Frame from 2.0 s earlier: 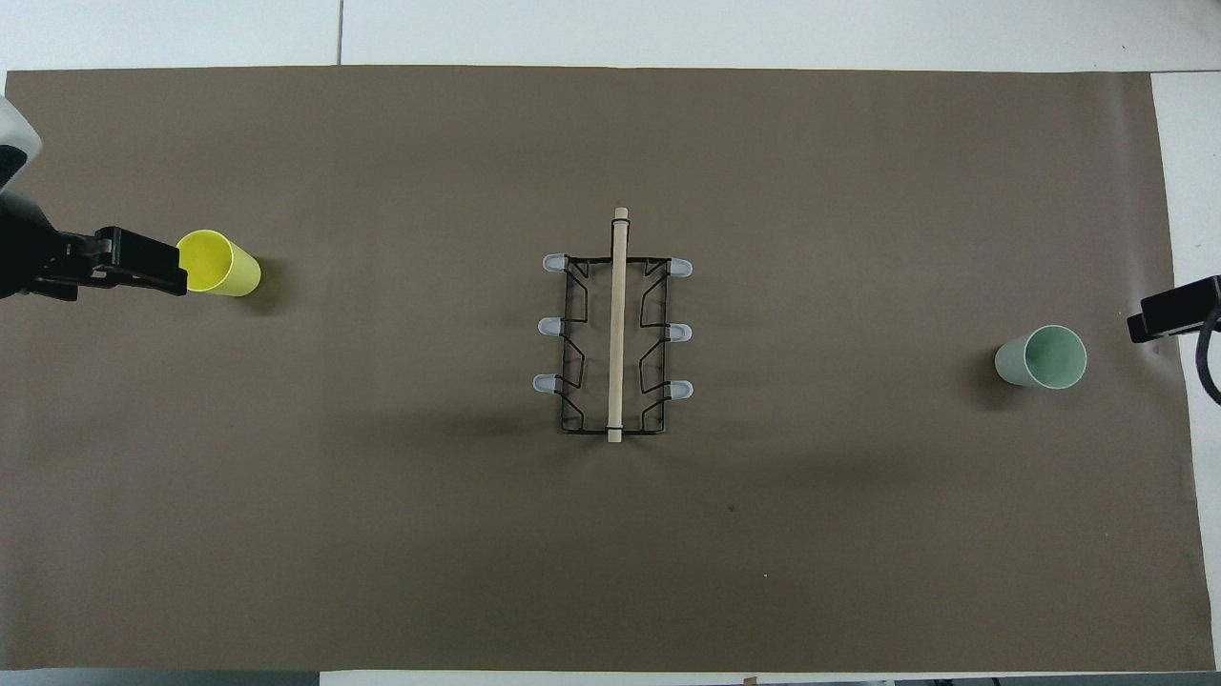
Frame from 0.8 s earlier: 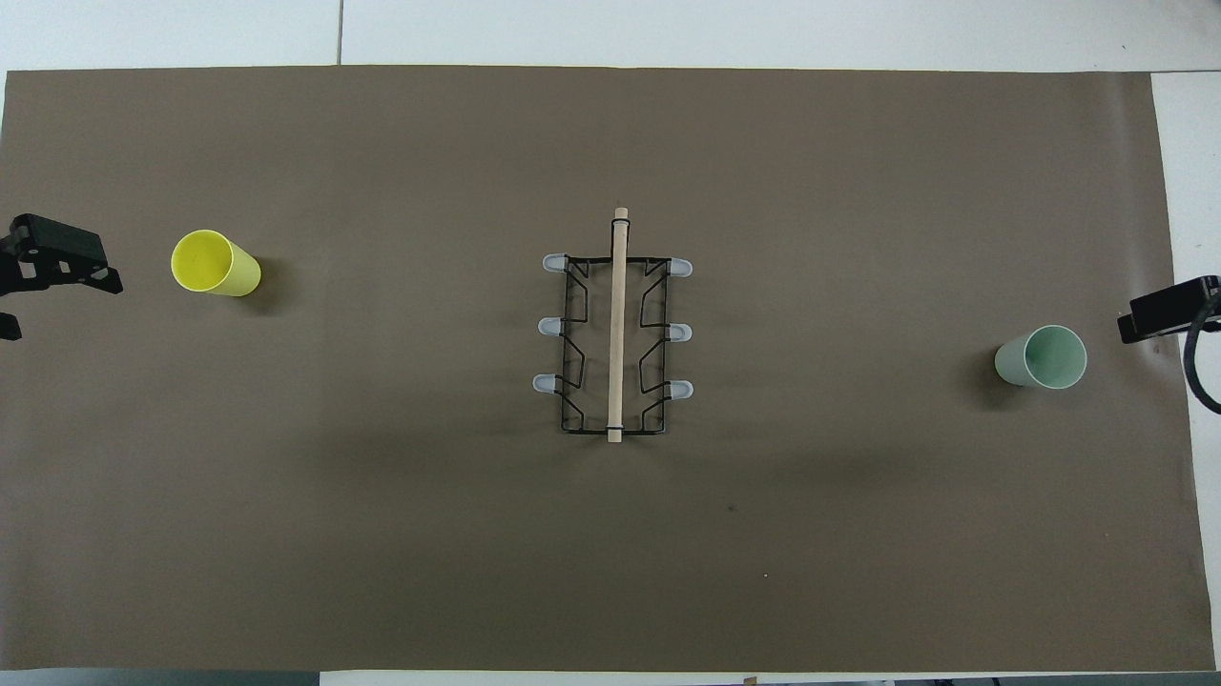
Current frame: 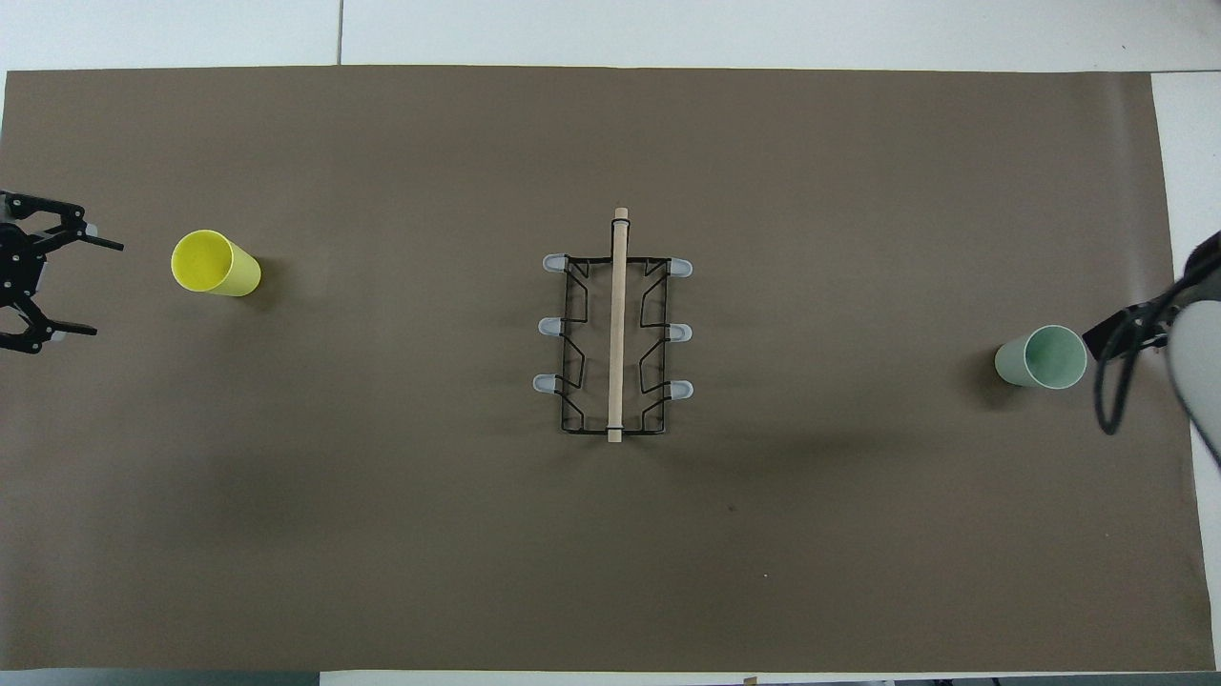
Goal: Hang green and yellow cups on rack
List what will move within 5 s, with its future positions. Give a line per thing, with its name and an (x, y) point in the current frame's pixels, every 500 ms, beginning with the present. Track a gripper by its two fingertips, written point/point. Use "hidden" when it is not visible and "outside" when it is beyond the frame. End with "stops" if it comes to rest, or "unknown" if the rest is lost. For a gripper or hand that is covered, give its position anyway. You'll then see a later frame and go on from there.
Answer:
yellow cup: (217, 263) (217, 263) (218, 262) (229, 247) (235, 231) (238, 205) (328, 242) (433, 301) (443, 329) (487, 356) (516, 375)
green cup: (1042, 356) hidden (1042, 356) (1042, 356) (1042, 356) (1044, 355) (1051, 358) (1066, 352) (1106, 320) hidden (1108, 322)
robot's left gripper: (111, 246)/(87, 324) (114, 223)/(133, 289) (182, 242)/(210, 298) (207, 227)/(241, 281) (237, 222)/(262, 260) (211, 176)/(236, 224) (303, 206)/(299, 263) (409, 258)/(388, 313) (450, 305)/(428, 358) (490, 330)/(465, 380) (526, 344)/(499, 395)
robot's right gripper: (1209, 315)/(1105, 351) (1045, 299)/(987, 363) (959, 330)/(946, 402) (957, 335)/(970, 404) (989, 321)/(1010, 386) (1008, 319)/(1033, 383) (1020, 325)/(1044, 389) (1037, 330)/(1051, 376) (1104, 282)/(1109, 333) (1165, 288)/(1140, 338) (1129, 304)/(1093, 345)

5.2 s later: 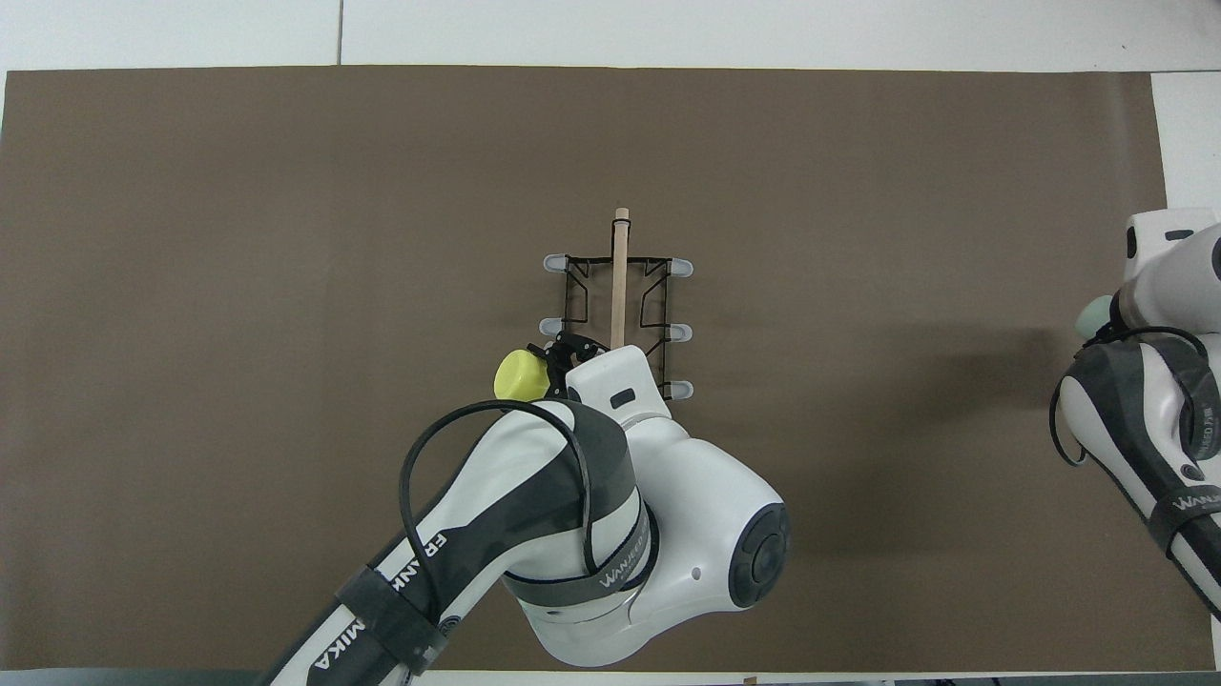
yellow cup: (523, 379) (544, 384) (555, 384) stops
green cup: (1108, 322) (1108, 323) (1052, 335) (935, 330) (817, 318) (741, 345) (692, 373) (673, 378) (667, 391) (664, 398) (665, 387)
robot's left gripper: (533, 348)/(506, 399) (566, 360)/(530, 425) (525, 341)/(465, 406) (406, 305)/(322, 335) (258, 290)/(168, 307) (122, 270)/(20, 284) (115, 279)/(6, 287) (119, 281)/(10, 287) (142, 282)/(33, 284) (134, 282)/(26, 285) (131, 285)/(22, 286)
robot's right gripper: (1136, 307)/(1096, 345) (1178, 300)/(1133, 340) (1080, 315)/(1038, 347) (923, 308)/(898, 338) (816, 280)/(808, 313) (701, 326)/(686, 369) (689, 340)/(670, 384) (673, 346)/(654, 388) (667, 365)/(648, 407) (677, 369)/(653, 422) (748, 330)/(731, 390)

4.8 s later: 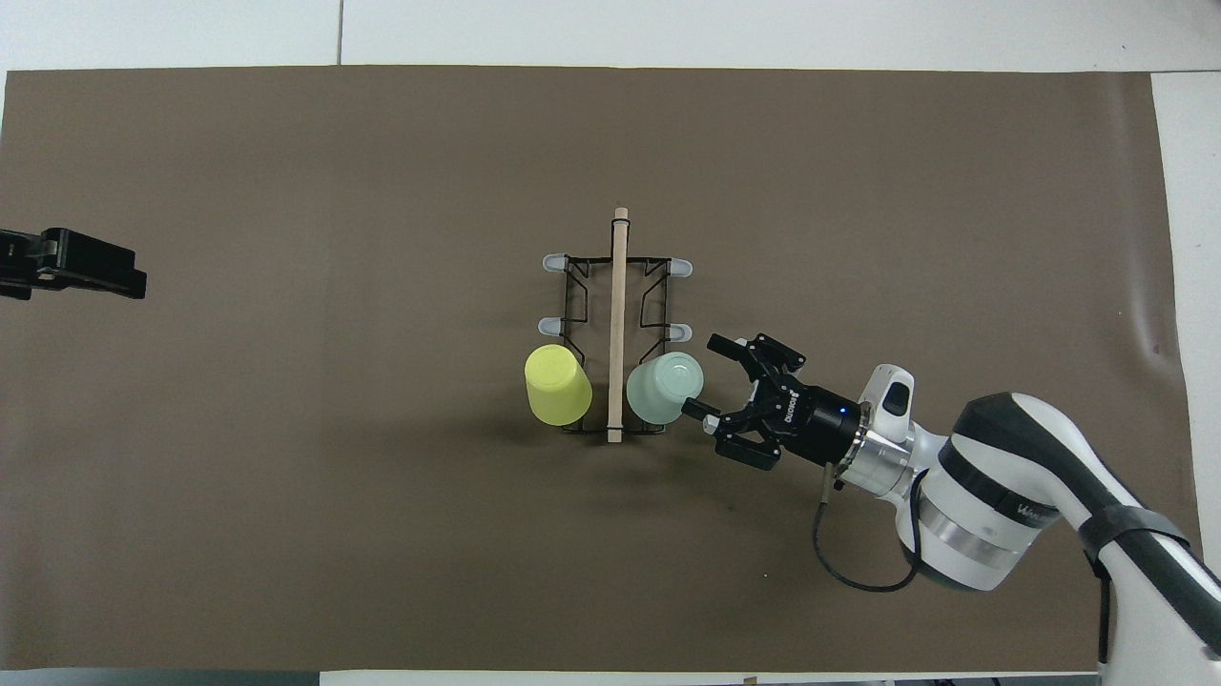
robot's right gripper: (707, 345)/(685, 403) (855, 315)/(846, 379) (979, 305)/(964, 361) (1100, 276)/(1048, 325) (1199, 297)/(1102, 320) (1208, 321)/(1101, 332) (1200, 324)/(1096, 332) (1209, 323)/(1103, 332) outside/(1129, 333) outside/(1131, 324) outside/(1126, 316)

